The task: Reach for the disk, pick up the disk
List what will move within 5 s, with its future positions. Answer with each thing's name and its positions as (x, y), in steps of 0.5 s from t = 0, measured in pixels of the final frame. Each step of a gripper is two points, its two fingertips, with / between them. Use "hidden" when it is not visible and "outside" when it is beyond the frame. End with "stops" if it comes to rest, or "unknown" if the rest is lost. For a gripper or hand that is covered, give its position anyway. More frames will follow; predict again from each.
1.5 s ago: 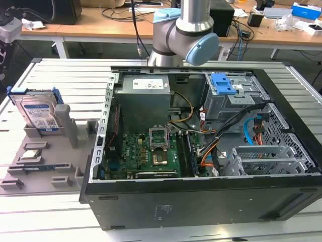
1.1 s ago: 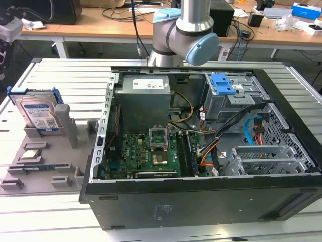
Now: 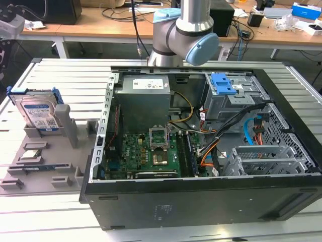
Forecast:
black two-finger gripper: (6, 87)/(0, 94) (6, 87)/(0, 94) (6, 87)/(0, 94) (6, 86)/(0, 95) (5, 86)/(0, 95) (5, 86)/(0, 95) (5, 85)/(0, 95) (5, 85)/(0, 95) (7, 84)/(0, 94) (10, 82)/(0, 92) (13, 80)/(1, 91)

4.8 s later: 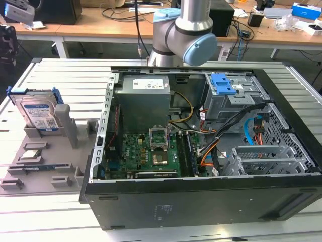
black two-finger gripper: (12, 81)/(0, 91) (15, 78)/(2, 89) (17, 77)/(4, 88) (19, 76)/(6, 87) (19, 76)/(6, 87) (18, 76)/(5, 87) (18, 78)/(6, 89) (18, 80)/(6, 92) (19, 83)/(8, 95) (23, 84)/(13, 95) (27, 85)/(17, 96)

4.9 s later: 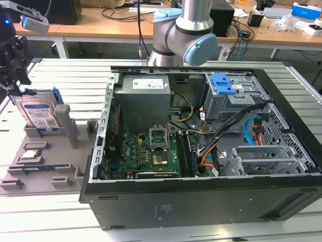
black two-finger gripper: (27, 84)/(17, 96) (29, 87)/(20, 98) (32, 90)/(23, 101) (35, 93)/(27, 104) (37, 97)/(30, 107) stops

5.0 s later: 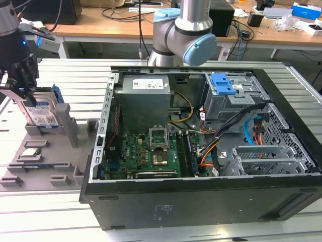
hard disk in blue caddy: (39, 108) (37, 105) (36, 103) (34, 100) (33, 97) (31, 94) (30, 91) (28, 87) (26, 83) (24, 79) (22, 73)
black two-finger gripper: (36, 98)/(31, 106) (34, 96)/(29, 103) (32, 92)/(27, 100) (30, 89)/(25, 96) (28, 85)/(23, 92) (27, 81)/(22, 89) (25, 78)/(20, 86) (23, 74)/(18, 82) (21, 69)/(16, 77) (18, 63)/(13, 71) (14, 56)/(9, 65)

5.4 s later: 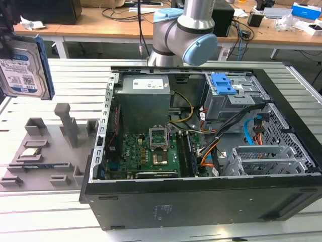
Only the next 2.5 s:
hard disk in blue caddy: (20, 68) (17, 62) (14, 55) (10, 47) (8, 40) (4, 31)
black two-finger gripper: (12, 50)/(6, 58) (9, 44)/(3, 52) (5, 37)/(1, 45) outside outside outside

